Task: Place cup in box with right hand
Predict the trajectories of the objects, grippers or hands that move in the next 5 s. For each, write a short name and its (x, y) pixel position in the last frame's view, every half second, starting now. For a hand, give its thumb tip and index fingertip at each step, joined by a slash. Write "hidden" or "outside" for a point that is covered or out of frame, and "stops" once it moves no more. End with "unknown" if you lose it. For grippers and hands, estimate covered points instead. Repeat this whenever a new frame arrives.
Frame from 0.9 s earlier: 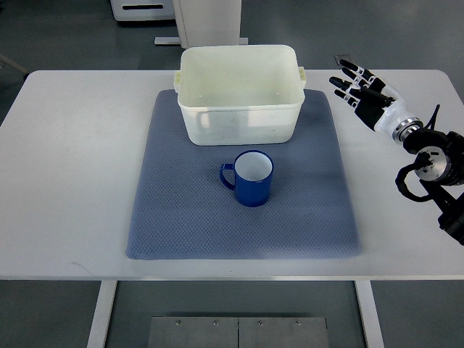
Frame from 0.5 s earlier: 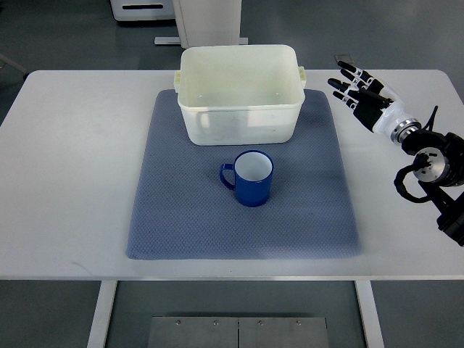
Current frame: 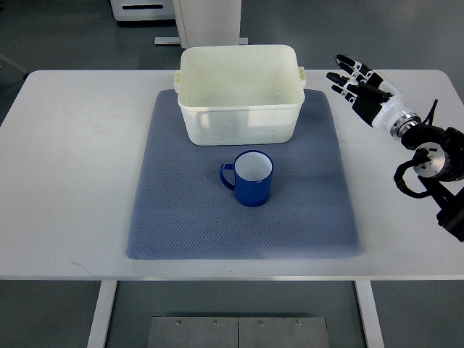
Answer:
right robot hand: (347, 87)/(336, 57) (345, 88)/(334, 57) (346, 87)/(334, 54) (350, 68)/(337, 32) (334, 67)/(318, 20) (275, 125)/(260, 65) (262, 166)/(245, 105) (260, 178)/(246, 122) (251, 183)/(242, 130) (249, 183)/(243, 133) (249, 192)/(243, 143)

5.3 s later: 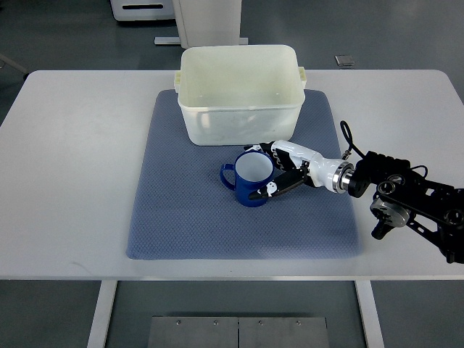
blue mug with white interior: (252, 178) (250, 180) (264, 150) (284, 79) (272, 52) (257, 52) (249, 73) (247, 68) (242, 111) (237, 93) (237, 93)
right robot hand: (249, 196)/(244, 149) (243, 193)/(244, 151) (255, 160)/(262, 120) (273, 88)/(283, 43) (259, 57)/(274, 18) (242, 54)/(261, 20) (233, 75)/(253, 43) (231, 73)/(251, 38) (228, 84)/(232, 49) (253, 55)/(258, 17) (319, 35)/(331, 7)

